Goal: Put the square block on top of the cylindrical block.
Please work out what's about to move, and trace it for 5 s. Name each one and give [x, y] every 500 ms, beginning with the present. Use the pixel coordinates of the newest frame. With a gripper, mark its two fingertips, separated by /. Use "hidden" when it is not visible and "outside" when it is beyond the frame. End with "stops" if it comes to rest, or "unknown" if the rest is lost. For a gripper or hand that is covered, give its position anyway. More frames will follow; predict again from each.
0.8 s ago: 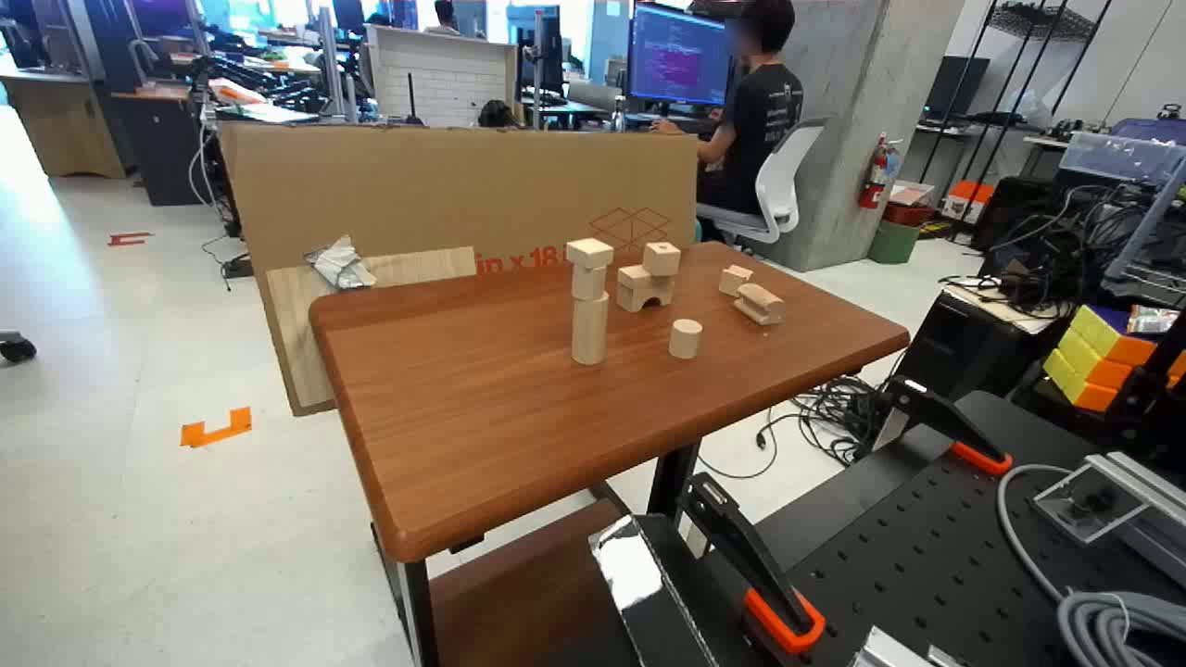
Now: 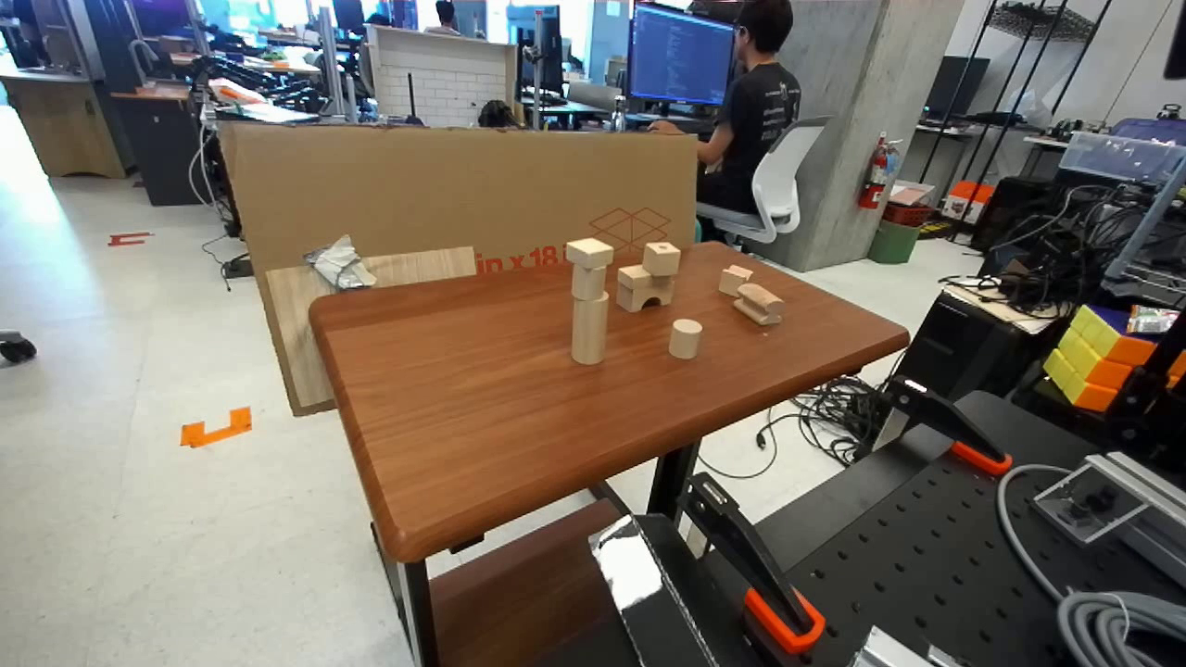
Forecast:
wooden cube block: [662, 259] [662, 259] [662, 259] [662, 259] [662, 259] [662, 259] [662, 259] [662, 259] [673, 258] [685, 256] [695, 256]
gripper: outside [976, 97]/[905, 97] [836, 146]/[757, 147] [788, 177]/[715, 180] [749, 209]/[679, 215] [708, 218]/[638, 225] [696, 243]/[627, 253] [685, 258]/[642, 265] [684, 257]/[659, 261] [707, 229]/[681, 233] [708, 258]/[681, 265]

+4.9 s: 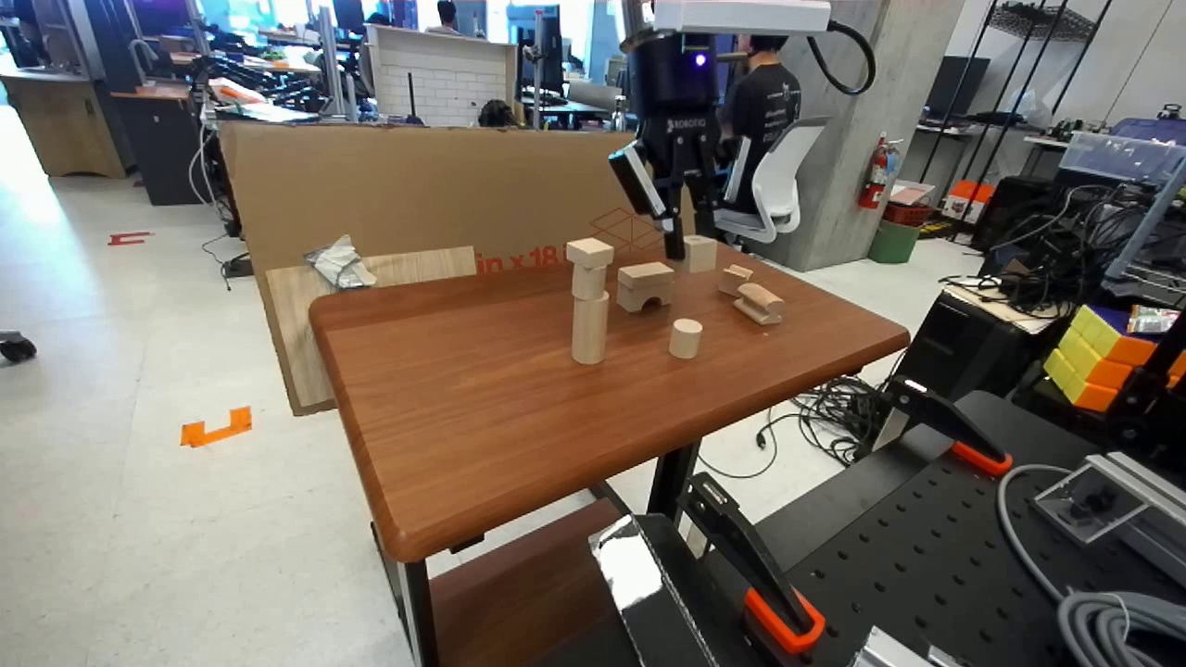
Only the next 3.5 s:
wooden cube block: [695, 254] [696, 269] [697, 283] [697, 291] [698, 299] [698, 305] stops
gripper: [708, 253]/[681, 259] [711, 273]/[685, 282] [707, 280]/[682, 289] [709, 288]/[684, 297] [710, 296]/[685, 305] [711, 301]/[686, 311] [716, 300]/[673, 319] [724, 267]/[657, 292]

